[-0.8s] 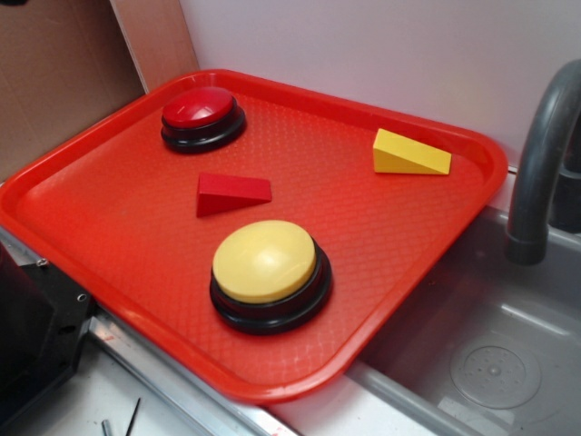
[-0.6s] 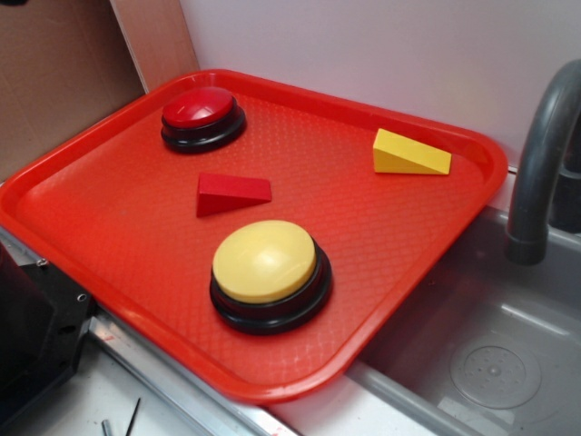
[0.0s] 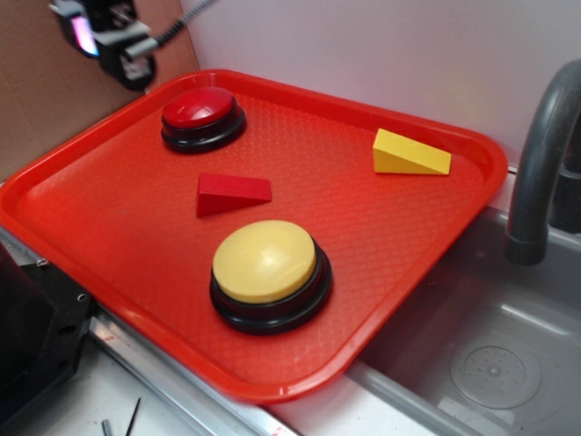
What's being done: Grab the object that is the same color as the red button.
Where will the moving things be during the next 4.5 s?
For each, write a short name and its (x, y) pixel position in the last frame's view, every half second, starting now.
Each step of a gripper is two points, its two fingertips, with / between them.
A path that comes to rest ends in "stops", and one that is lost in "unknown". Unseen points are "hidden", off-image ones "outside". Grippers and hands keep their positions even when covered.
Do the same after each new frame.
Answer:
red wedge block: (231, 193) (231, 193) (231, 193) (231, 193) (231, 193) (231, 193) (231, 193) (233, 195) (213, 182) (105, 126)
robot's right gripper: (119, 66)/(153, 92) (213, 144)/(223, 188) (169, 187)/(173, 234) (154, 209)/(153, 259) (154, 210)/(153, 259) (153, 188)/(155, 234) (211, 177)/(217, 220) (227, 188)/(232, 230) (225, 194)/(228, 228) (97, 124)/(106, 156)

